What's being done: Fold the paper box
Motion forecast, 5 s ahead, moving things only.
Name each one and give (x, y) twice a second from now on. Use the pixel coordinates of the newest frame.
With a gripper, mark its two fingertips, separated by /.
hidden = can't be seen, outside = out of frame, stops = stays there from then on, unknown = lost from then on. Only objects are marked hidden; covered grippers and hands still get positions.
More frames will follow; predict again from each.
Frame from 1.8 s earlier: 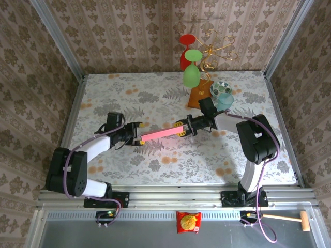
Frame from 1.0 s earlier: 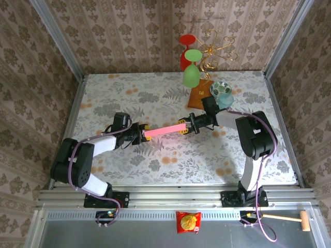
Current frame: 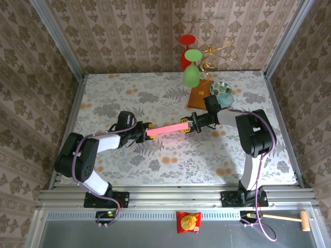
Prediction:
pink paper box: (168, 129) (161, 132) (155, 135) (150, 135) stops
robot's left gripper: (155, 134)/(154, 128) (155, 135)/(155, 129) (142, 141)/(141, 136) (135, 142)/(135, 137) stops
robot's right gripper: (178, 126)/(180, 131) (180, 123)/(185, 135) (192, 111)/(197, 116) (174, 126)/(179, 122) (172, 128)/(176, 124) (172, 127)/(174, 125) (172, 126)/(173, 125) (172, 125)/(172, 125) (171, 126)/(171, 126) (171, 126)/(171, 126) (171, 125)/(174, 124)

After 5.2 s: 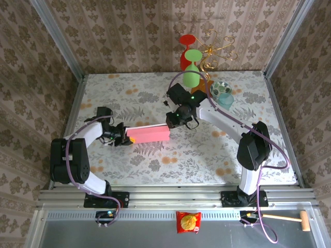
robot's left gripper: (135, 140)/(134, 136) (134, 141)/(134, 136) (134, 141)/(133, 136) (134, 141)/(133, 136) (134, 141)/(133, 137) (133, 142)/(131, 134) (122, 136)/(121, 124) (118, 122)/(121, 121) (122, 129)/(127, 129) (121, 131)/(126, 131) (124, 131)/(126, 131)

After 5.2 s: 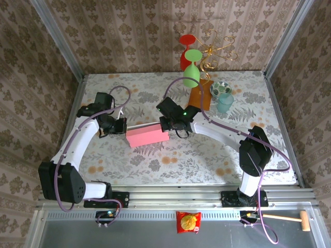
robot's left gripper: (125, 131)/(125, 131) (126, 131)/(126, 131) (127, 133)/(127, 133) (128, 135)/(128, 135) stops
robot's right gripper: (167, 123)/(167, 123) (167, 123)/(167, 123) (168, 122)/(168, 122) (168, 122)/(168, 122) (168, 123)/(168, 122) (169, 123)/(169, 123) (169, 124)/(169, 124) (169, 125)/(171, 124) (173, 126)/(178, 127) (166, 125)/(173, 134) (155, 125)/(161, 137)

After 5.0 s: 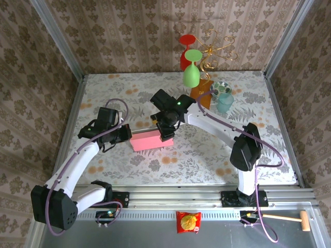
robot's right gripper: (155, 124)/(161, 137) (153, 128)/(158, 141) (152, 131)/(156, 140) (153, 131)/(156, 139) (152, 131)/(155, 138) (153, 130)/(156, 137) stops

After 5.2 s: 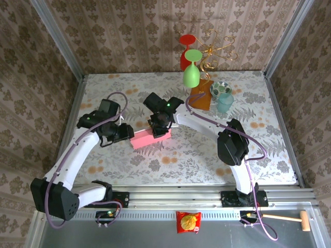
robot's right gripper: (152, 129)/(155, 135) (152, 128)/(154, 134) (152, 128)/(154, 134) (152, 128)/(154, 134) (151, 127)/(154, 133) (151, 127)/(153, 133) (151, 127)/(153, 133) (151, 127)/(153, 133) (150, 126)/(152, 132) (151, 121)/(156, 132) (162, 111)/(168, 123)

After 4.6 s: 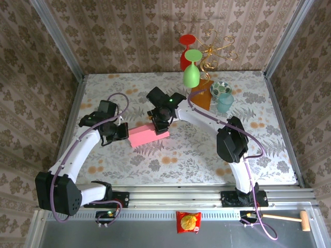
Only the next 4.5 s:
robot's right gripper: (152, 120)/(156, 131) (167, 110)/(172, 122) (165, 111)/(169, 120) (166, 113)/(171, 120) (164, 114)/(168, 119) (164, 115)/(168, 119) (164, 116)/(167, 119) (164, 117)/(166, 120) (165, 120)/(168, 123) (172, 124)/(175, 123)

